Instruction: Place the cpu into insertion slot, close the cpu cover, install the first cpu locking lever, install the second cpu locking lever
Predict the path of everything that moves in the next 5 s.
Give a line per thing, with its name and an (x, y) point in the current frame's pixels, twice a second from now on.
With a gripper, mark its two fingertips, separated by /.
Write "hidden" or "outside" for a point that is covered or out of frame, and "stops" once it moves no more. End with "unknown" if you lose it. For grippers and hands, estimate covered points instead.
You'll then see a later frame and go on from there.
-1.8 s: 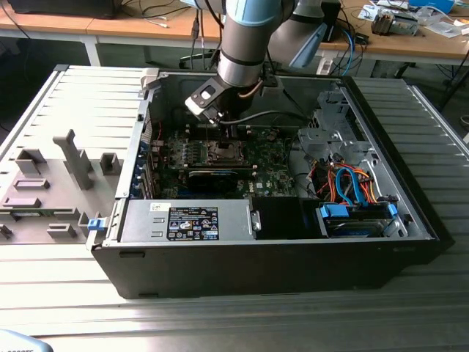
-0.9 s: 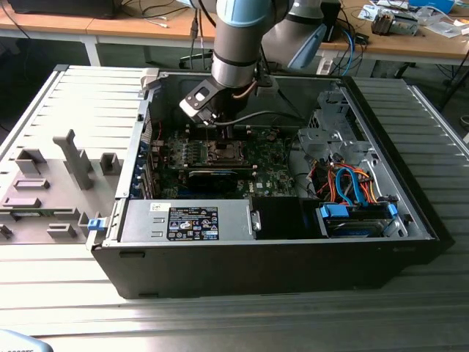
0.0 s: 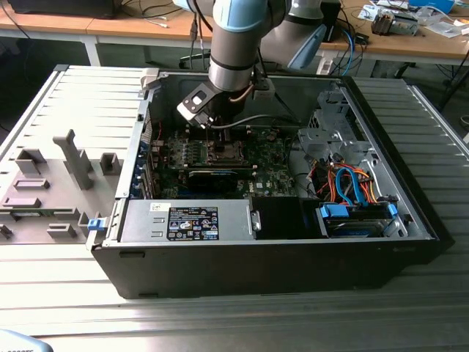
gripper: (219, 152)/(219, 151) (224, 152)/(224, 151) (226, 150)/(226, 150) (226, 145)/(226, 145) stops

